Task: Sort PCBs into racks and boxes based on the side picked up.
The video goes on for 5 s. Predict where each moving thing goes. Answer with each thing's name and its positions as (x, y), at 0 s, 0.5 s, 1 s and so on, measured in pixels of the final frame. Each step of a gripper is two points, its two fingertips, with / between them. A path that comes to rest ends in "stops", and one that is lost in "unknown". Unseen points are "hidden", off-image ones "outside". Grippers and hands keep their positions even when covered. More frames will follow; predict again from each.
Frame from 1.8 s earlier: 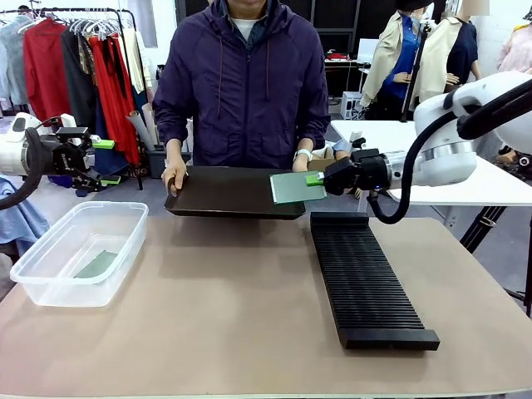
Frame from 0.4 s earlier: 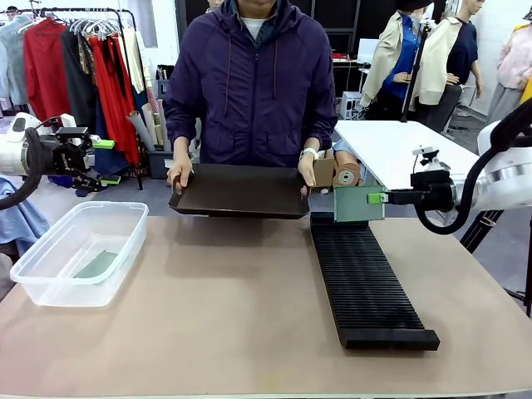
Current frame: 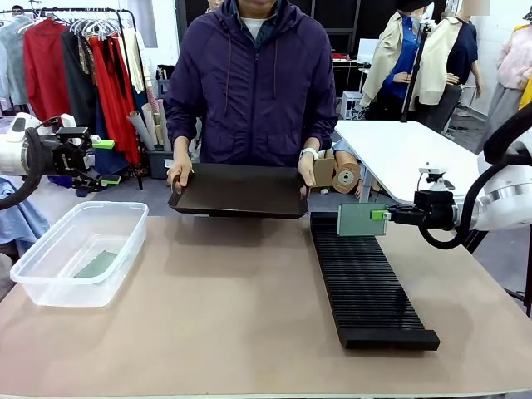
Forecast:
green circuit board: (362, 219) (360, 225) (356, 228) (355, 231) (355, 233) (355, 234) (356, 236) (356, 237) stops
robot's right gripper: (371, 214)/(371, 214) (369, 221)/(369, 222) (363, 225)/(363, 225) (362, 227)/(362, 228) (362, 229)/(362, 229) (362, 232)/(362, 232) (362, 232)/(363, 232) (362, 232)/(363, 233) (362, 235)/(362, 236) stops

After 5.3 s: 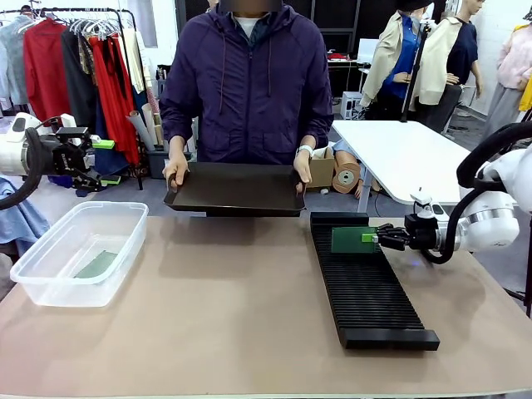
robot's right gripper: (361, 237)/(361, 237) (360, 232)/(363, 237) (363, 227)/(369, 238) (363, 228)/(370, 239) (363, 228)/(370, 240) (363, 228)/(370, 240) (363, 226)/(370, 237) (357, 200)/(365, 209) (360, 192)/(370, 188) (371, 187)/(381, 167) (375, 185)/(384, 153)

